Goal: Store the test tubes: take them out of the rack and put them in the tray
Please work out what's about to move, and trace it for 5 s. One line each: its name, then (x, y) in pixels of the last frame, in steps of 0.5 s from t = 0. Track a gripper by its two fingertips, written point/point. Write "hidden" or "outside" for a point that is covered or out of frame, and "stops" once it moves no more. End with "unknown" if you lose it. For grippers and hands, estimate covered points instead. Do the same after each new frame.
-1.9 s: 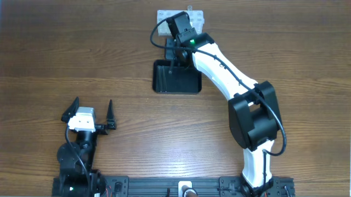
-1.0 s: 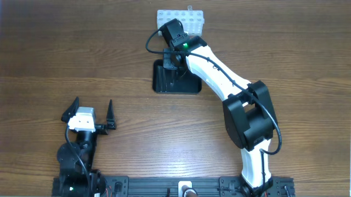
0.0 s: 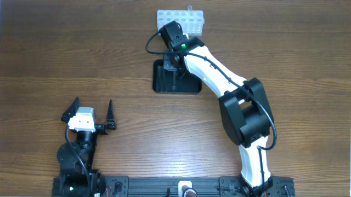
robot's right gripper: (175, 64)/(177, 64) (175, 66)/(177, 66) (174, 68)/(181, 68) (173, 30)/(190, 29) (194, 9)/(215, 8) (185, 8)/(206, 5) (181, 9)/(201, 6) (184, 10)/(198, 7) (189, 9)/(196, 8) (190, 8)/(193, 8) (190, 9)/(192, 8)

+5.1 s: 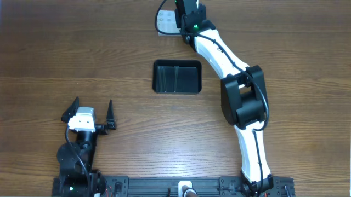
clear test tube: hidden hidden hidden (183, 73) (188, 75) (189, 77) (189, 79) (186, 78) (190, 78) (192, 78) (195, 78)
robot's right gripper: (190, 8)/(192, 8) outside (182, 37)/(183, 37) (181, 59)/(183, 59) (188, 62)/(190, 62) (189, 65)/(191, 65) (187, 65)/(193, 65) (184, 60)/(192, 60) (182, 18)/(212, 11) (231, 48)/(264, 48) (243, 72)/(276, 74)

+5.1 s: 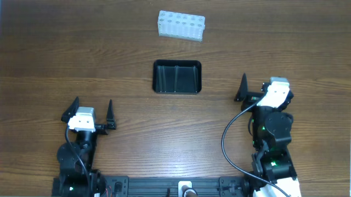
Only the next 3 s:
robot's right gripper: (246, 75)/(278, 77) (244, 88)/(275, 90) (251, 95)/(282, 100) (251, 98)/(282, 103) stops

